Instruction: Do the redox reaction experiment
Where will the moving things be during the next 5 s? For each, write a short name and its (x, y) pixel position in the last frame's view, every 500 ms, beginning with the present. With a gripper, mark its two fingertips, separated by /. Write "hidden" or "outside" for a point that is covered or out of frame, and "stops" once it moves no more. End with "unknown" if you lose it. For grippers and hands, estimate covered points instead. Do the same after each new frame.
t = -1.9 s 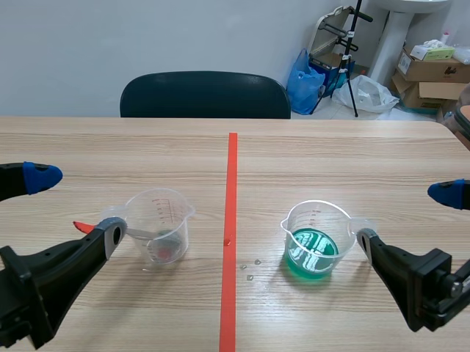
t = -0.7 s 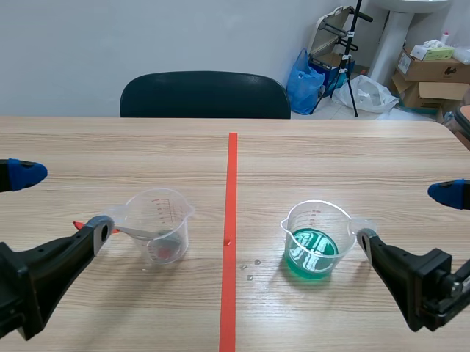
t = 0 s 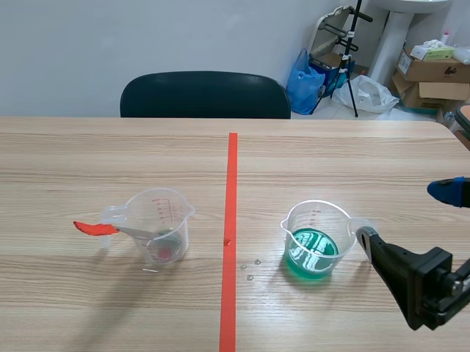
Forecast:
metal strip with red taped end: (129, 234) (129, 234) (129, 234) (129, 234) (129, 234) (129, 234) (130, 233) (132, 228) (135, 218) (137, 215) (141, 195)
robot's right gripper: (371, 229)/(438, 188) (355, 211)/(416, 162) (255, 210)/(310, 141) (178, 231)/(225, 150) (122, 264)/(162, 184) (87, 239)/(131, 160) (88, 233)/(134, 158) (99, 213)/(126, 170) (111, 196)/(117, 186) (114, 187)/(115, 186) (131, 163)/(132, 162)

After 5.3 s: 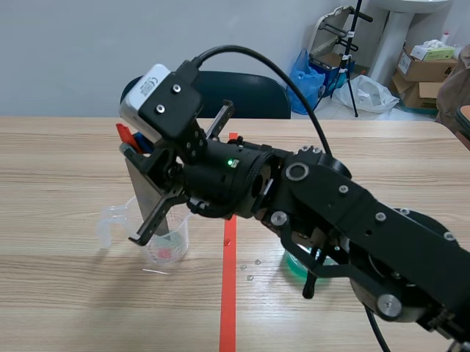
metal strip with red taped end: (144, 183) (139, 164) (134, 144) (130, 128) stops
robot's right gripper: (133, 138)/(134, 137) (129, 98)/(130, 96) (113, 68)/(114, 66) (108, 65)/(110, 64) stops

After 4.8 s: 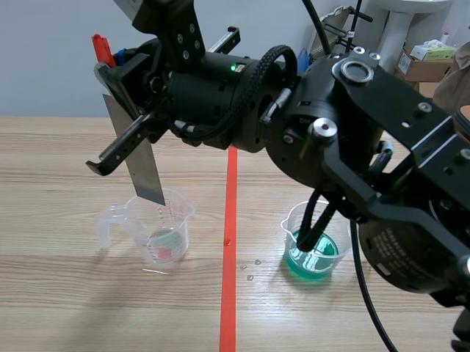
metal strip with red taped end: (131, 126) (131, 126) (146, 115) (161, 105) (210, 121) (293, 120) (320, 124) (333, 130) (345, 136) stops
robot's right gripper: (108, 65)/(110, 64) (108, 65)/(110, 64) (108, 65)/(110, 64) (132, 57)/(133, 56) (202, 58)/(203, 57) (298, 61)/(300, 59) (340, 86)/(341, 85) (358, 77)/(360, 76) stops

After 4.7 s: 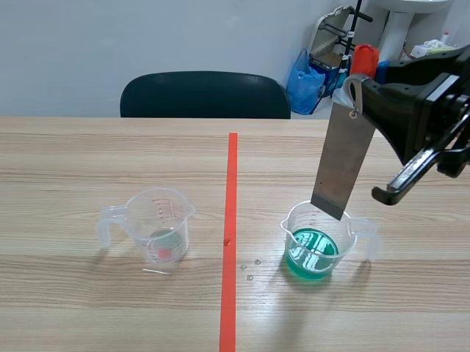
robot's left gripper: outside outside outside outside outside outside outside outside outside outside (159, 194)/(159, 194)

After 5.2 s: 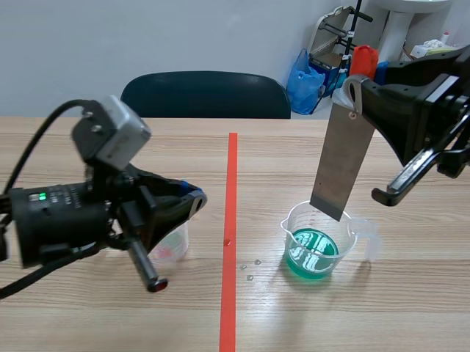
robot's left gripper: (197, 190)/(197, 190) (266, 182)/(266, 182) (283, 180)/(283, 180) (283, 180)/(283, 180) (231, 180)/(231, 180) (51, 222)/(51, 222) outside outside stops

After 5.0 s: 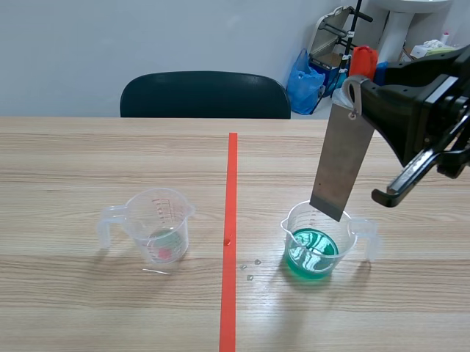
metal strip with red taped end: (345, 136) (345, 136) (345, 136) (345, 136) (345, 136) (345, 136) (339, 155) (331, 178) (324, 202) (329, 211) (328, 208)
robot's right gripper: (357, 78)/(359, 77) (357, 78)/(359, 77) (357, 78)/(359, 77) (357, 78)/(359, 77) (357, 78)/(359, 77) (357, 78)/(359, 77) (361, 79)/(362, 77) (345, 112)/(346, 111) (333, 156)/(334, 155) (337, 168)/(338, 167) (336, 164)/(337, 163)

